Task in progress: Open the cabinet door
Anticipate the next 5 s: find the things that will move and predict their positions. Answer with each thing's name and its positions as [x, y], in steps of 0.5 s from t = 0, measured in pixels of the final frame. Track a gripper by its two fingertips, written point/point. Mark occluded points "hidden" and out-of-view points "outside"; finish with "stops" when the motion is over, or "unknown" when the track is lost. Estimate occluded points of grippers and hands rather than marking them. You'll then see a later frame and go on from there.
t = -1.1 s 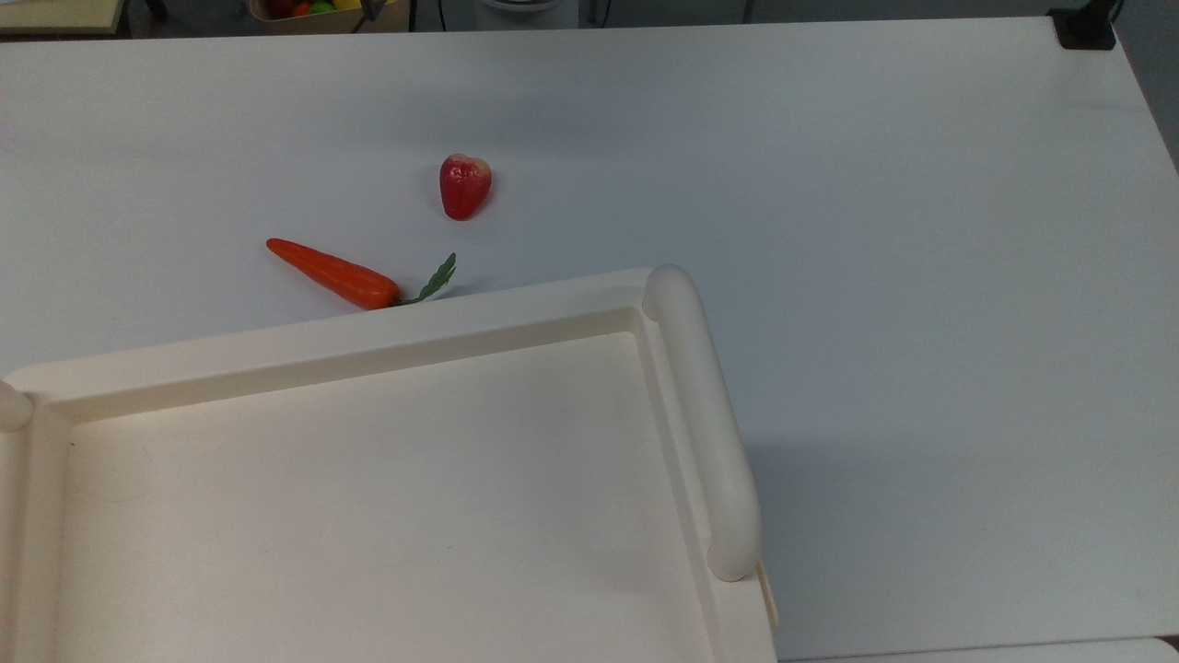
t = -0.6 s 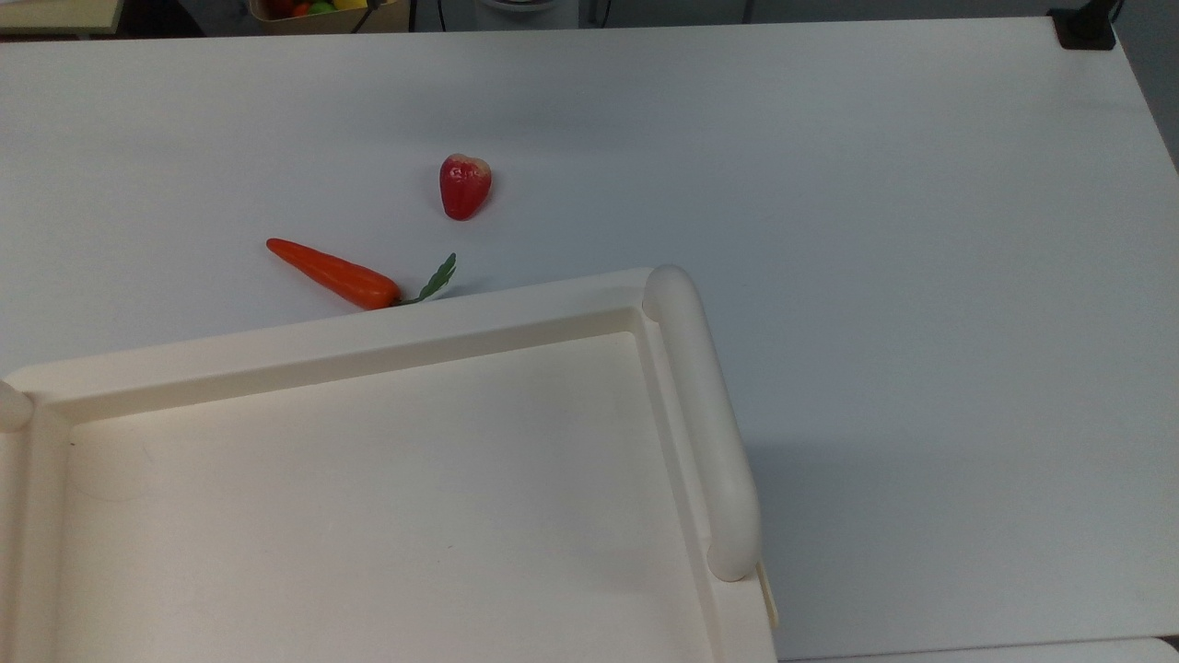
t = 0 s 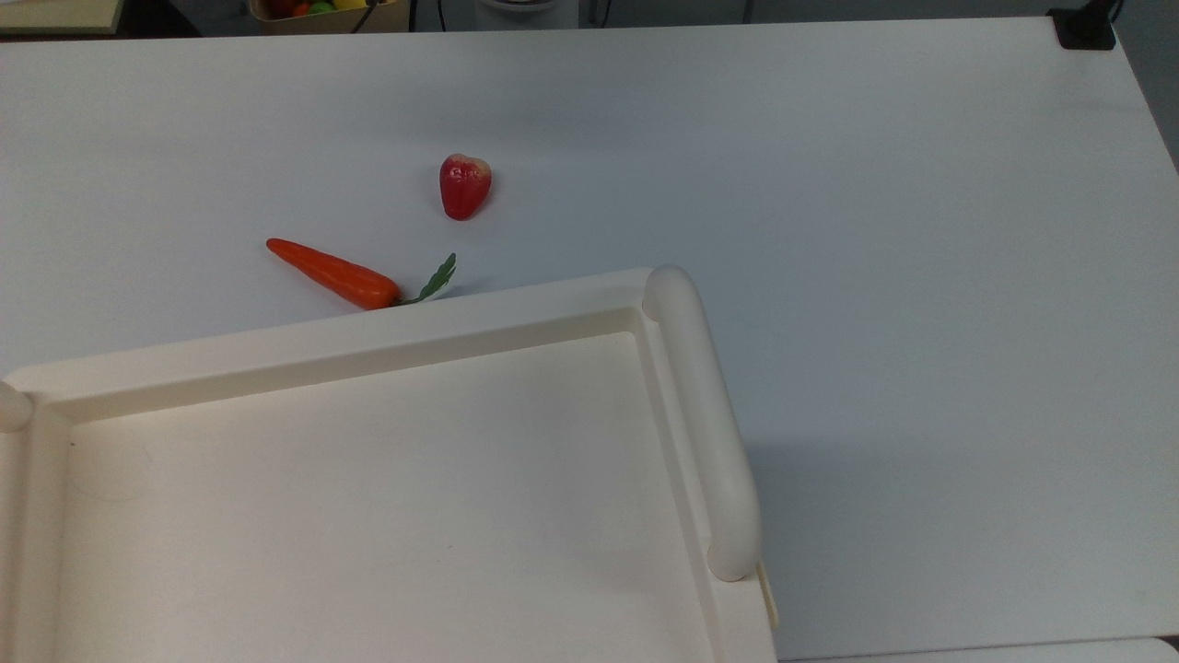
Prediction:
white cabinet door: hidden hidden hidden hidden hidden hidden hidden hidden hidden [416, 352] [391, 305]
gripper: outside/[378, 7] outside/[369, 1] [334, 21]/[427, 38] [424, 174]/[523, 177] [438, 279]/[553, 278] [505, 333]/[632, 325] [550, 379]/[637, 373] [571, 390]/[601, 388] [573, 384]/[593, 383] [558, 326]/[577, 325] [512, 246]/[530, 246]

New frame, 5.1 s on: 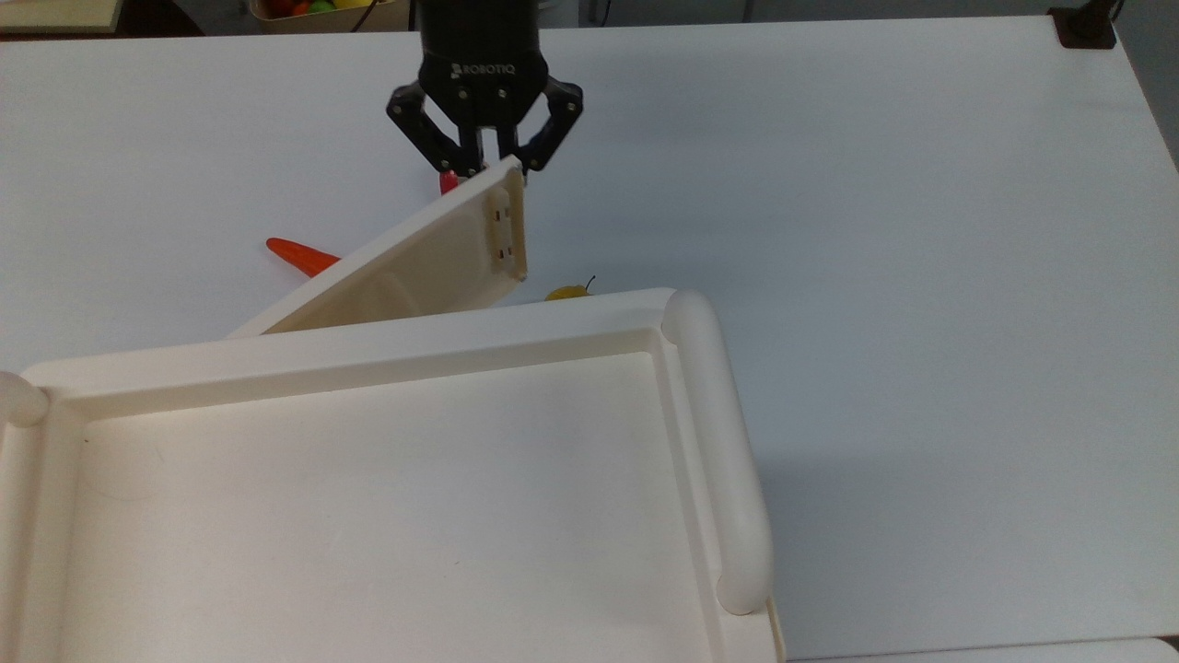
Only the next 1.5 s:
white cabinet door: [383, 289] [355, 264] [333, 251] [316, 242]
gripper: [493, 225]/[511, 225] [409, 149]/[446, 151] [287, 25]/[383, 39] [261, 12]/[356, 33]

